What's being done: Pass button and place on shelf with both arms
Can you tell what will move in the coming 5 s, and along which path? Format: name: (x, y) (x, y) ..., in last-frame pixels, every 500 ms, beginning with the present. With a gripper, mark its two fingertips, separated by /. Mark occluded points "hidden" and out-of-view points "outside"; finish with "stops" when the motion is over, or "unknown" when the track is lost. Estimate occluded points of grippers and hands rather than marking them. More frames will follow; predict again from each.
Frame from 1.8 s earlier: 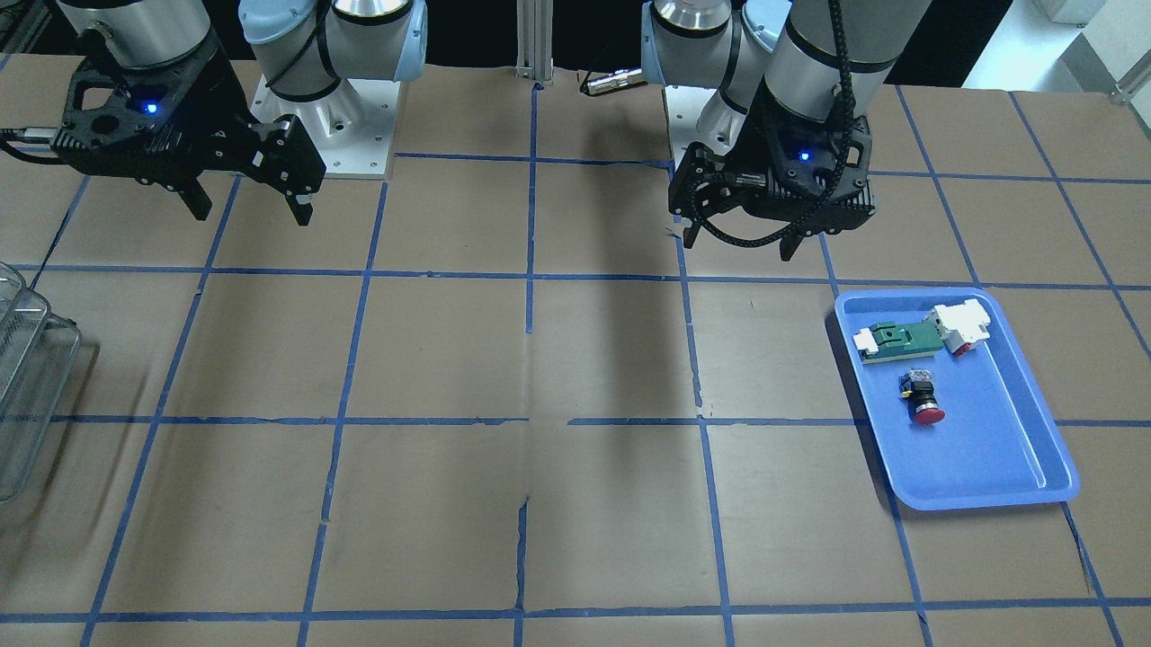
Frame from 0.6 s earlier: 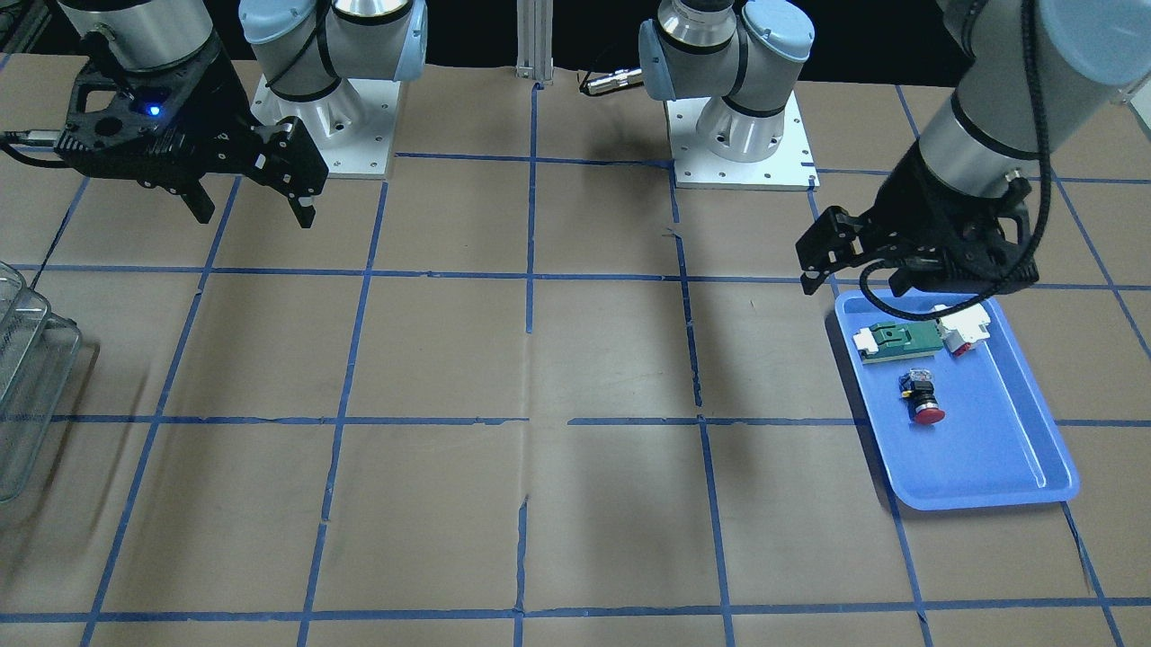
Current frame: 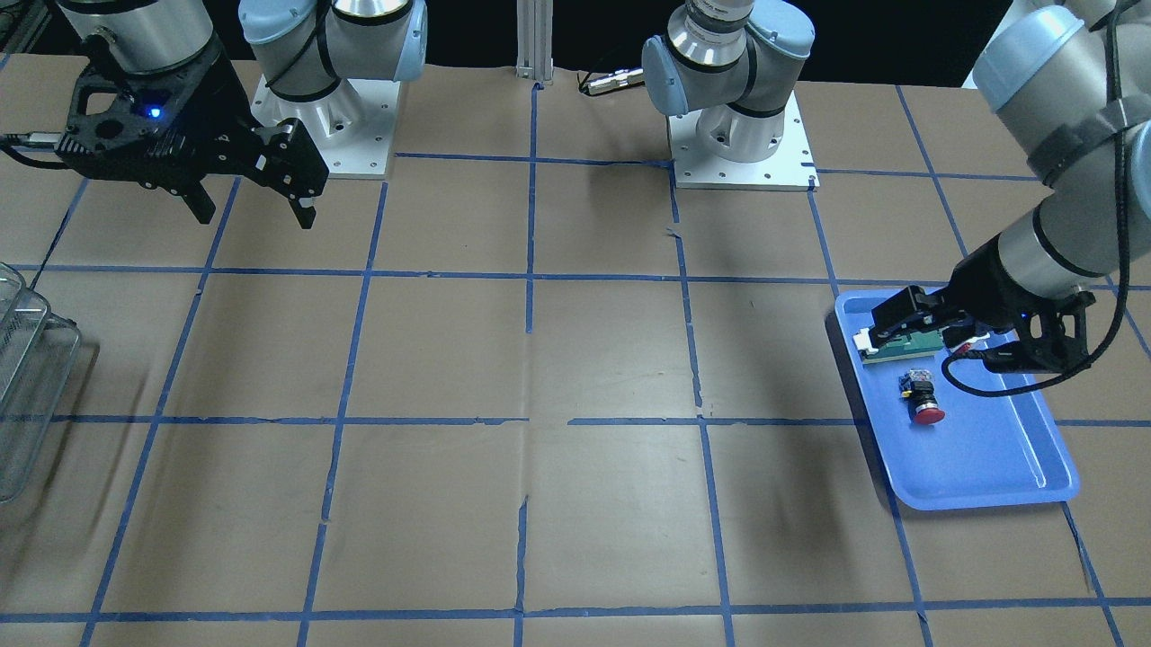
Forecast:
red-capped push button: (923, 395) (923, 395) (923, 395) (925, 398) (929, 402) (926, 421) (828, 418) (638, 361) (489, 302) (404, 248) (318, 195)
robot's left gripper: (940, 341)/(873, 341) (956, 369)/(898, 367) (950, 377)/(896, 376) (941, 378)/(892, 377) (929, 387)/(903, 384) (953, 419)/(925, 405) (849, 426)/(827, 398) (634, 380)/(622, 344) (469, 331)/(467, 294) (373, 295)/(378, 259) (326, 238)/(336, 204)
robot's right gripper: (305, 222)/(214, 217) (307, 222)/(216, 218) (308, 222)/(217, 217) (308, 222)/(218, 218) (312, 222)/(222, 218) (309, 218)/(218, 214) (301, 217)/(209, 215) (272, 215)/(181, 239) (238, 191)/(155, 247) (265, 151)/(219, 224) (261, 144)/(220, 214)

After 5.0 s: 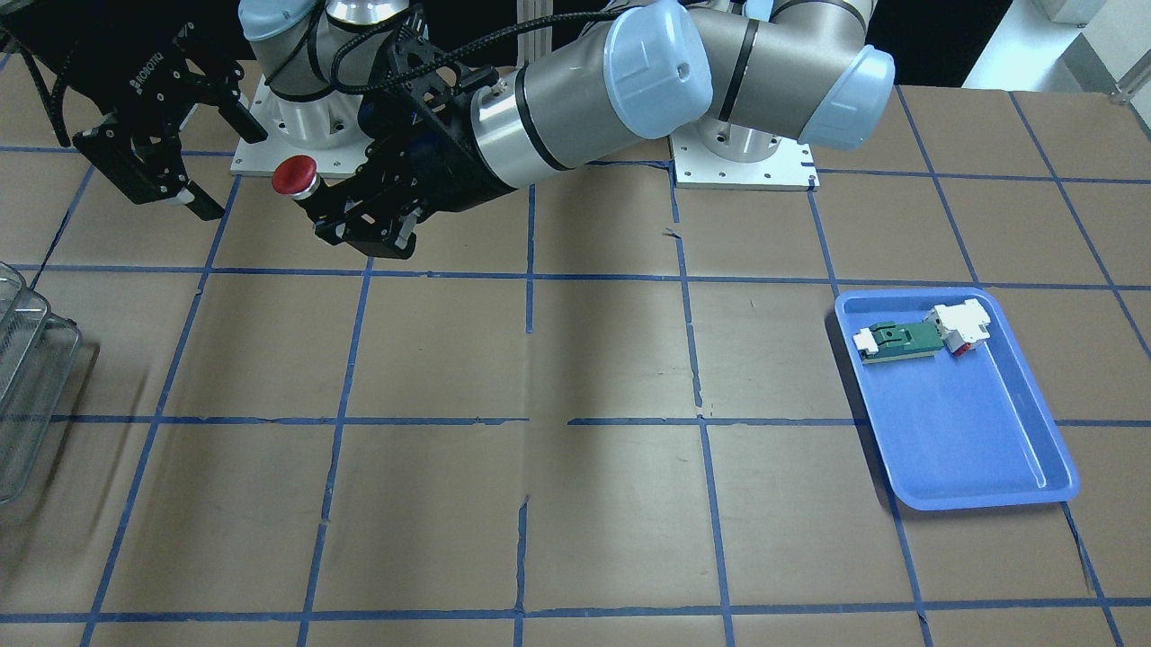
red-capped push button: (311, 190) (308, 176) (305, 161) (302, 147) (305, 144) (308, 142) (310, 144) hidden hidden hidden hidden
robot's left gripper: (324, 234)/(334, 200) (314, 209)/(324, 175) (313, 205)/(323, 171) (313, 192)/(323, 159) (318, 181)/(328, 148) (324, 178)/(338, 128) (356, 182)/(365, 103) (478, 201)/(459, 119) (652, 238)/(603, 166) (749, 244)/(679, 193) (800, 232)/(716, 213)
robot's right gripper: (261, 144)/(221, 214) (293, 132)/(254, 201) (316, 117)/(276, 186) (329, 114)/(292, 180) (323, 135)/(303, 170) (320, 135)/(303, 166) (321, 136)/(305, 165) (283, 157)/(266, 186) (16, 256)/outside outside outside

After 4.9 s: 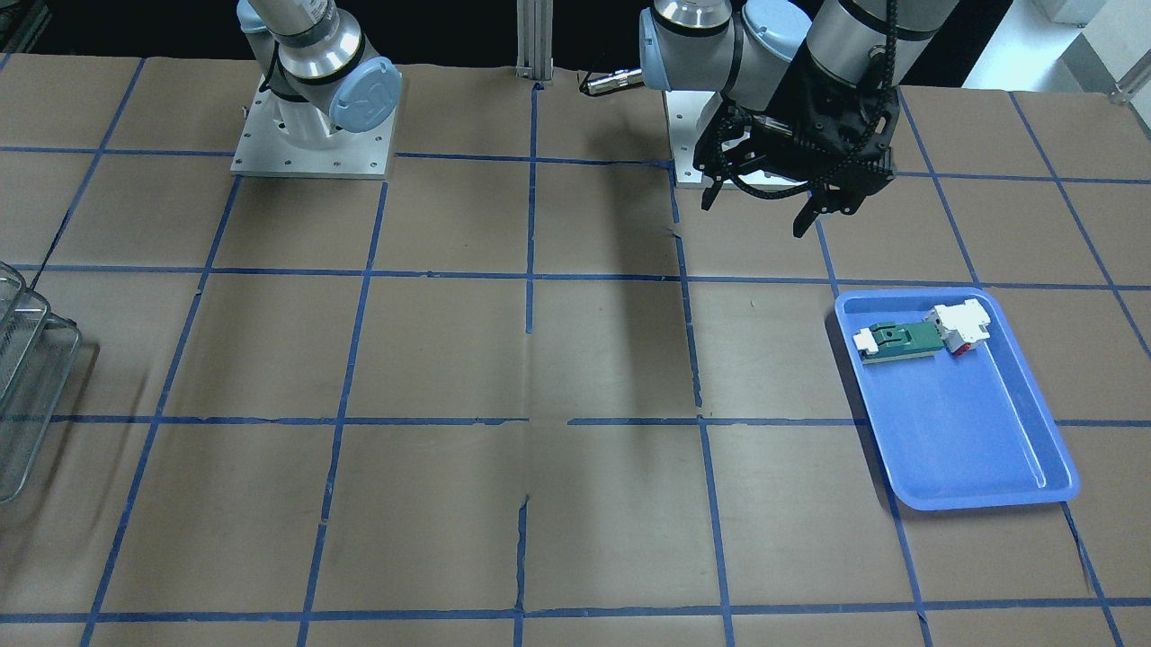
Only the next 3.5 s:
robot's left gripper: (791, 232)/(709, 207) (820, 238)/(734, 229) stops
robot's right gripper: outside outside outside outside (99, 213)/outside (317, 201)/(218, 230) (308, 224)/(211, 229) (284, 224)/(191, 219)

